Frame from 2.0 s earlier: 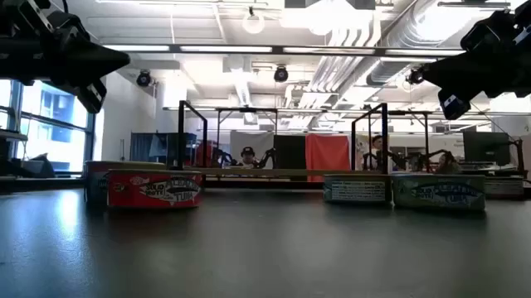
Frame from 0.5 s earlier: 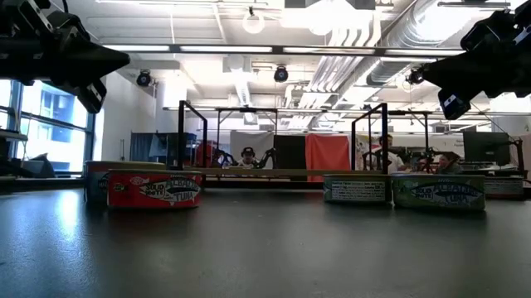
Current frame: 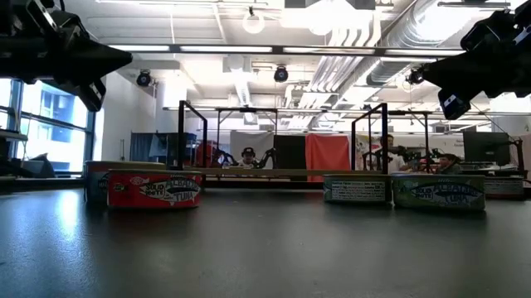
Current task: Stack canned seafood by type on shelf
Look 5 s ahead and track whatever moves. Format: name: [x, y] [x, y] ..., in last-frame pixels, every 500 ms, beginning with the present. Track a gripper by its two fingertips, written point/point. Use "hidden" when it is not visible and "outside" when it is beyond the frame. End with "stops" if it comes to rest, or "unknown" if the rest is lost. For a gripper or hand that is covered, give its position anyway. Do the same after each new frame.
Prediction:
blue and pink seafood can: [125, 183] [125, 183] [125, 183] [125, 183] [126, 183] [129, 183] [134, 183] [149, 182] [179, 156] [224, 115] [237, 124]
left gripper: [132, 59]/[130, 56] [129, 73]/[132, 69] [125, 87]/[134, 83] [109, 133]/[130, 123] [101, 168]/[126, 154] [110, 173]/[127, 160] [120, 176]/[132, 166] [139, 171]/[143, 166] [161, 143]/[166, 138] [214, 100]/[220, 97] [238, 103]/[243, 100]

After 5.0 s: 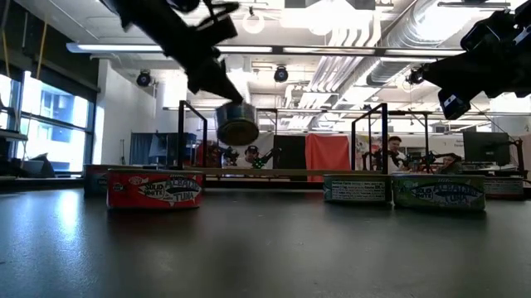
blue and pink seafood can: [237, 124] [213, 169] [197, 168] [199, 168] [204, 169] [222, 156] [232, 139] [219, 156] stops
left gripper: [238, 103]/[243, 100] [246, 129]/[206, 128] [222, 96]/[217, 94] [205, 142]/[203, 137] [205, 164]/[207, 158] [224, 147]/[224, 140] [224, 142]/[235, 136] [214, 156]/[227, 155] [221, 155]/[221, 153] [227, 155]/[214, 151] [244, 152]/[226, 147]

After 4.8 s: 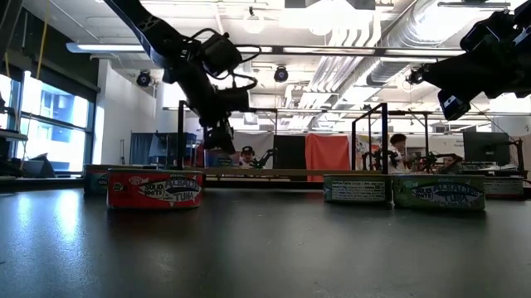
green albacore tuna can: [439, 192] [439, 192] [439, 192] [439, 192] [439, 192] [439, 192] [439, 192] [433, 192] [419, 187] [397, 166] [368, 147]
green can with nutrition label: [357, 189] [357, 189] [357, 189] [357, 189] [357, 189] [357, 189] [357, 189] [353, 189] [348, 189] [344, 188] [341, 188]
left gripper: [231, 154]/[210, 150] [262, 149]/[251, 144] [293, 144]/[292, 138] [320, 126]/[323, 117] [317, 101]/[319, 91] [279, 98]/[281, 90] [241, 95]/[243, 89] [227, 90]/[229, 84] [230, 85]/[231, 77] [230, 81]/[231, 71] [231, 78]/[231, 67]
right gripper: [420, 73]/[422, 69] [420, 73]/[422, 69] [420, 73]/[422, 69] [420, 73]/[422, 69] [418, 77]/[421, 71] [413, 88]/[416, 78] [408, 98]/[412, 85] [415, 140]/[414, 126] [423, 185]/[415, 172] [404, 156]/[397, 149] [375, 131]/[373, 129]

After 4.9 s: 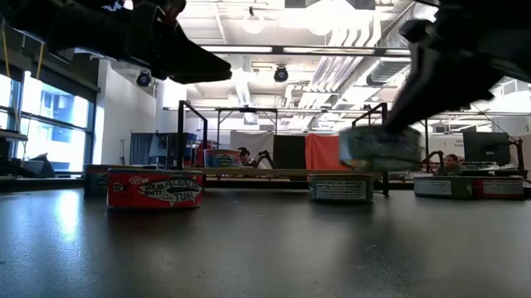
green albacore tuna can: [379, 149] [322, 140] [288, 143] [271, 155] [268, 160] [274, 161] [271, 162] [274, 162] [283, 162] [285, 162] [279, 162]
left gripper: [231, 78]/[231, 67] [231, 78]/[231, 67] [221, 68]/[220, 56] [204, 51]/[202, 39] [198, 47]/[196, 34] [197, 51]/[196, 38] [198, 53]/[196, 41] stops
right gripper: [388, 132]/[382, 130] [320, 127]/[333, 128] [280, 128]/[297, 129] [261, 135]/[271, 132] [268, 144]/[277, 143] [275, 151]/[285, 151] [263, 153]/[271, 153] [262, 153]/[270, 154] [271, 152]/[281, 155] [273, 150]/[286, 149] [275, 155]/[290, 155]

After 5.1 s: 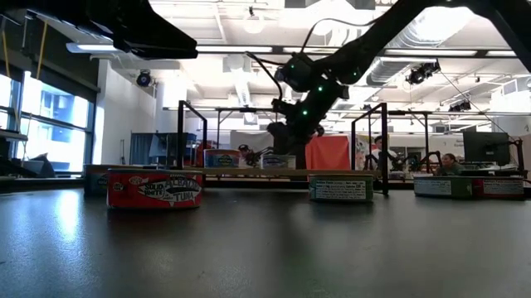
red tuna can with barcode: [496, 187] [496, 187] [496, 187] [496, 187] [496, 187] [495, 187] [489, 187] [485, 188] [460, 180] [473, 177] [508, 187]
left gripper: [197, 56]/[197, 44] [193, 65]/[193, 53] [198, 70]/[199, 56] [213, 65]/[216, 51] [215, 62]/[217, 49] [216, 61]/[218, 47] [216, 61]/[218, 47] [217, 60]/[218, 45] stops
right gripper: [275, 155]/[290, 156] [254, 123]/[261, 121] [277, 80]/[270, 74] [441, 57]/[436, 52] [462, 117]/[457, 112] [478, 165]/[473, 159] [486, 184]/[481, 177] [485, 183]/[480, 177] [467, 187]/[456, 170] [460, 165]/[446, 148] [479, 148]/[468, 144]

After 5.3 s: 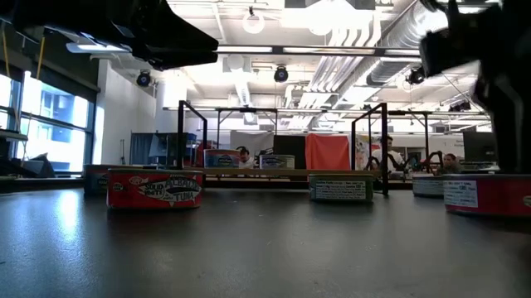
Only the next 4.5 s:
red tuna can with barcode: [495, 195] [410, 191] [421, 194] [402, 192] [381, 191] [350, 190] [320, 190] [315, 189] [317, 188] [309, 187]
left gripper: [217, 60]/[218, 42] [217, 59]/[218, 42] [217, 59]/[218, 42] [217, 60]/[218, 44] [222, 67]/[224, 52] [248, 102]/[252, 91] [274, 136]/[281, 129] [280, 159]/[287, 151] [281, 178]/[288, 169] [281, 182]/[286, 175]
right gripper: [526, 179]/[504, 175] [410, 178]/[400, 174] [460, 176]/[425, 171] [435, 174]/[407, 169] [411, 172]/[391, 167] [393, 174]/[379, 168] [375, 176]/[367, 170] [366, 182]/[361, 176] [361, 190]/[357, 183] [341, 178]/[338, 173]

